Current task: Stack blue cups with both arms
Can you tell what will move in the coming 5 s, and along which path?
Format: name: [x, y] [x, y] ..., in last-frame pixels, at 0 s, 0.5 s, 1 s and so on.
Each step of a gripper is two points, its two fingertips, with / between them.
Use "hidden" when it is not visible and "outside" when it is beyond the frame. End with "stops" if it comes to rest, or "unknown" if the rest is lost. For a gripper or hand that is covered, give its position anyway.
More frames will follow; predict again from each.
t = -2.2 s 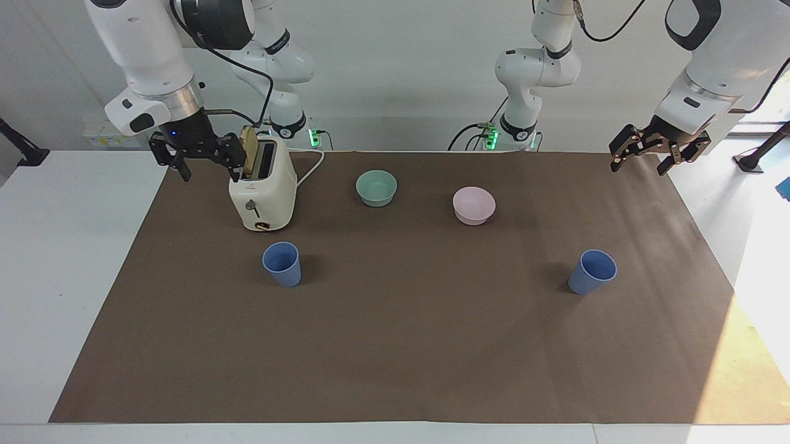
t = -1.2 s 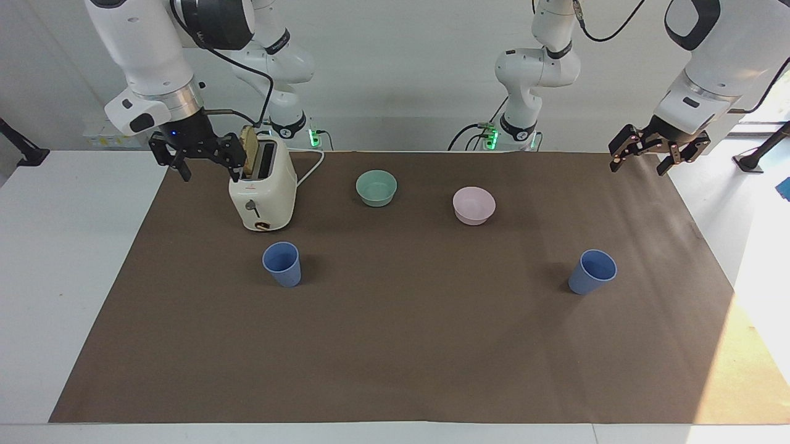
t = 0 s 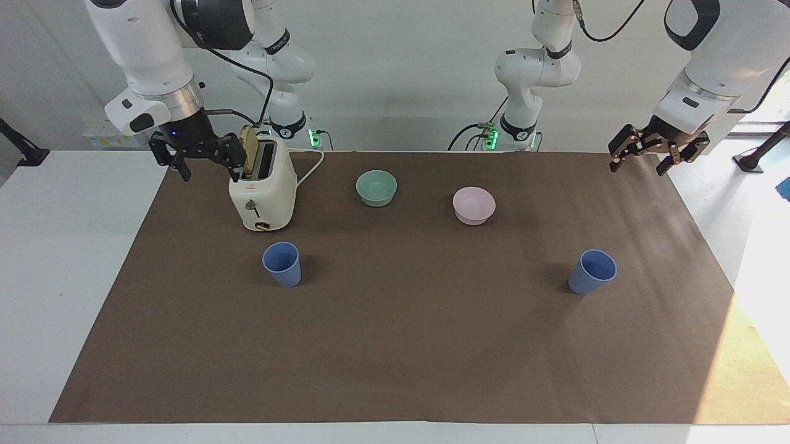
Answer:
robot's left gripper: [615, 169]/[659, 171] [615, 169]/[659, 171] [613, 168]/[657, 171] [611, 168]/[655, 172] [616, 174]/[661, 177] [614, 198]/[656, 202] [604, 222]/[643, 226] [606, 246]/[642, 247] [607, 256]/[634, 259] [605, 274]/[624, 275] [605, 275]/[607, 275]

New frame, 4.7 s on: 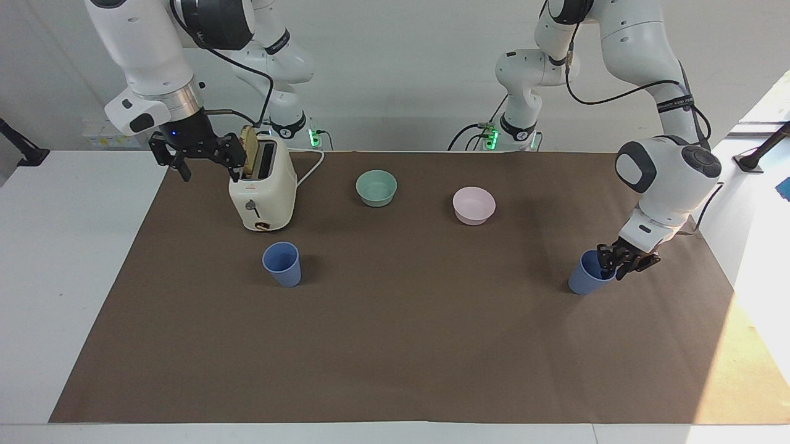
blue plastic cup: [592, 271] [589, 269] [524, 258] [462, 248] [435, 249] [420, 250] stops
robot's left gripper: [604, 276]/[618, 277] [604, 272]/[606, 272] [542, 261]/[544, 262] [474, 251]/[476, 251] [434, 253]/[436, 252] [432, 252]/[459, 250] [501, 231]/[537, 232] [590, 201]/[631, 206] [621, 181]/[665, 185] [629, 172]/[672, 176] [629, 173]/[673, 176]
robot's right gripper: [190, 178]/[235, 179] [190, 178]/[235, 179] [190, 178]/[235, 179] [190, 178]/[235, 179] [190, 178]/[235, 179] [189, 178]/[234, 179] [194, 180]/[239, 181] [216, 210]/[256, 210] [238, 248]/[274, 247] [248, 264]/[277, 263] [278, 263]/[280, 263]

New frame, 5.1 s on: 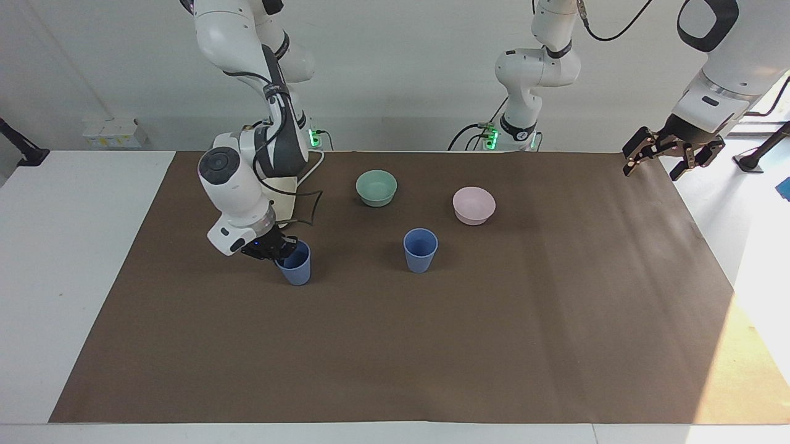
blue plastic cup: [294, 263] [323, 229] [343, 218] [412, 210] [421, 219] [421, 226] [421, 239] [421, 245] stops
robot's right gripper: [280, 262]/[281, 262] [302, 229]/[304, 229] [371, 199]/[373, 199] [398, 204]/[400, 204] [405, 225]/[406, 225] [404, 227]/[406, 227] [402, 229]/[407, 229] [386, 229]/[419, 231] [302, 216]/[345, 212] [217, 191]/[264, 187] [207, 188]/[253, 186]

